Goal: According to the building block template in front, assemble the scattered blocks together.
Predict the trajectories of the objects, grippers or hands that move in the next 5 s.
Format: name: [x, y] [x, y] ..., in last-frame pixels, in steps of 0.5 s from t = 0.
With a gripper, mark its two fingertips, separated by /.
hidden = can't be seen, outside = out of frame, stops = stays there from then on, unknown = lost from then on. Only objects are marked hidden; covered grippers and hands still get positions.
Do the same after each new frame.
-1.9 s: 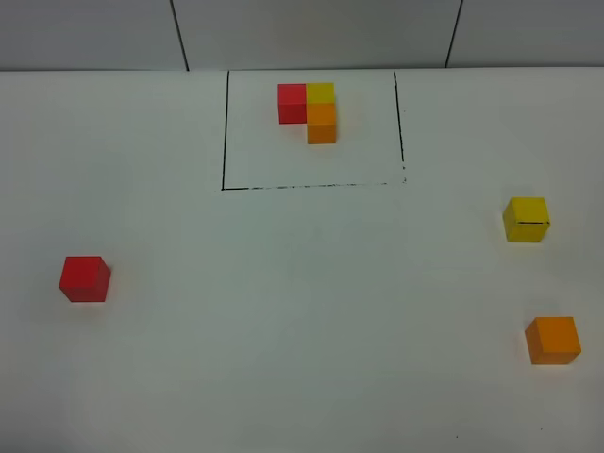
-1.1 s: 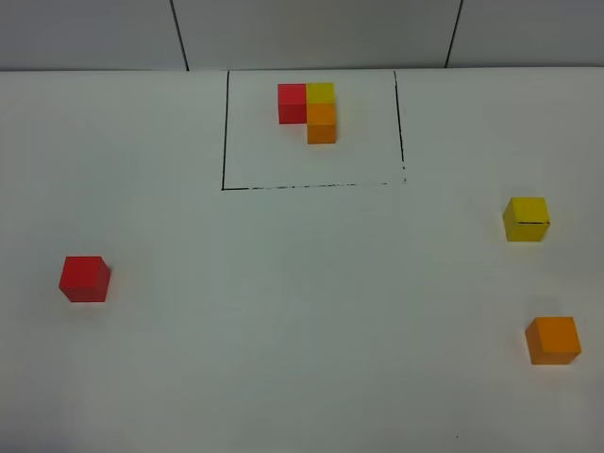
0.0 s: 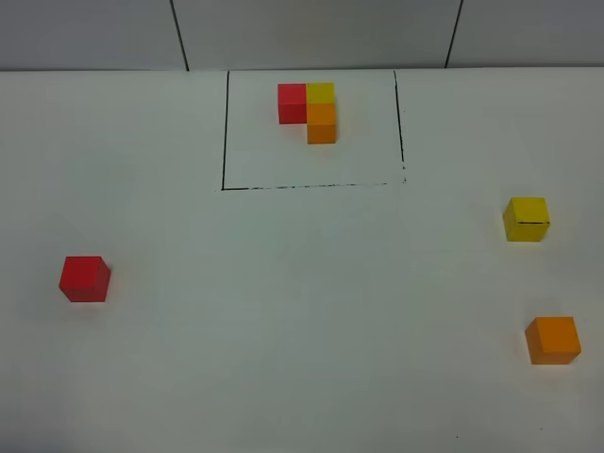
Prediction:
red cube: [85, 279] [85, 279] [85, 279] [85, 279] [85, 279] [85, 279] [85, 279] [81, 277] [109, 263] [187, 230] [264, 198]
left gripper: outside outside [36, 285]/[0, 288] [59, 268]/[0, 270] [77, 277]/[0, 279] [108, 280]/[24, 282] [113, 290]/[31, 293] [103, 290]/[46, 293] [124, 280]/[89, 277] [190, 253]/[175, 234] [256, 226]/[261, 192]

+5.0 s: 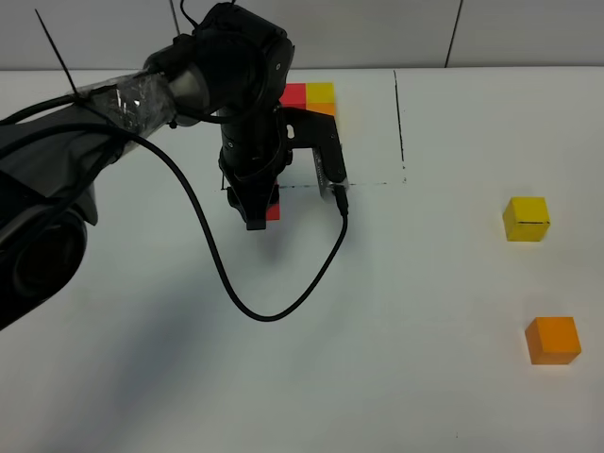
red cube: [264, 198] [291, 203] [297, 214] stops
left gripper: [256, 226]/[261, 192] [277, 230]/[280, 195] [285, 238]/[288, 203] [289, 239]/[289, 195] [292, 241]/[291, 186] [264, 198]/[251, 151] [196, 139]/[153, 108] [61, 151]/[15, 142] outside outside outside

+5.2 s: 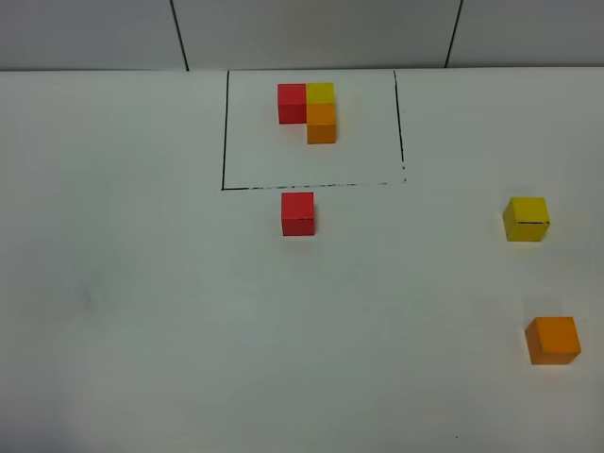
right gripper: outside outside outside outside outside outside [601, 342]/[602, 340] [537, 255]/[594, 251] [480, 212]/[567, 207] [474, 223]/[555, 217] [492, 219]/[572, 214]

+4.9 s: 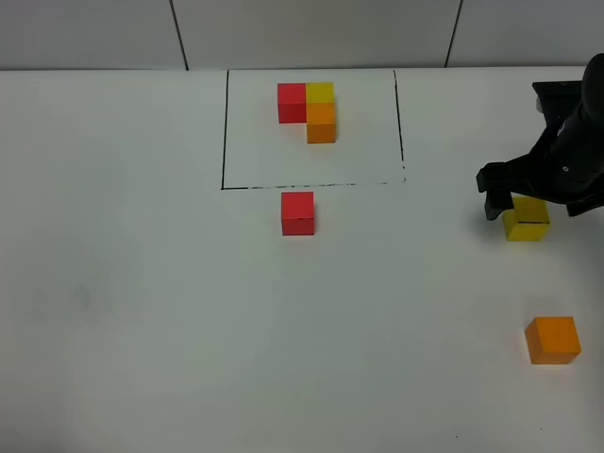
yellow cube: [526, 219] [526, 219] [515, 215] [497, 208] [459, 209] [379, 209] [350, 206] [341, 210] [335, 213] [331, 213] [330, 214]
right gripper: [492, 218]/[572, 213] [494, 224]/[571, 220] [488, 225]/[554, 216] [476, 222]/[524, 204] [450, 231]/[473, 200] [385, 239]/[386, 200] [360, 235]/[359, 197] [352, 239]/[351, 201] [346, 242]/[345, 203] stops

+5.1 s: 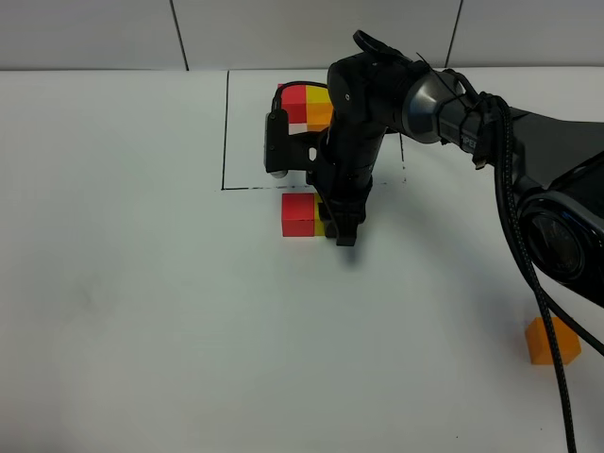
orange cube: [553, 341] [553, 341] [553, 341] [553, 341] [553, 341] [553, 341] [553, 341] [553, 341] [535, 334] [427, 291] [340, 265]
right gripper: [345, 243]/[343, 205] [346, 243]/[344, 205] [343, 241]/[343, 194] [376, 221]/[401, 172] [442, 232]/[498, 198] [489, 296]/[556, 278] [527, 350]/[602, 347] [520, 356]/[595, 355] [507, 355]/[556, 358] [398, 313]/[444, 313] [319, 286]/[361, 283]

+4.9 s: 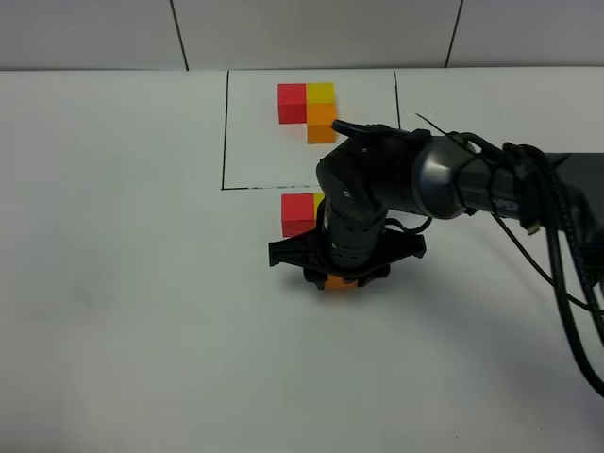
orange cube: [341, 266] [337, 259] [334, 252] [330, 246] [328, 243] stops
right gripper: [320, 287]/[361, 284] [317, 280]/[358, 278] [313, 274]/[354, 273] [310, 267]/[350, 267] [308, 265]/[348, 265] [308, 263]/[347, 263] [308, 263]/[347, 263] [307, 263]/[348, 263] [303, 247]/[366, 240] [300, 229]/[385, 216] [405, 177]/[499, 166]

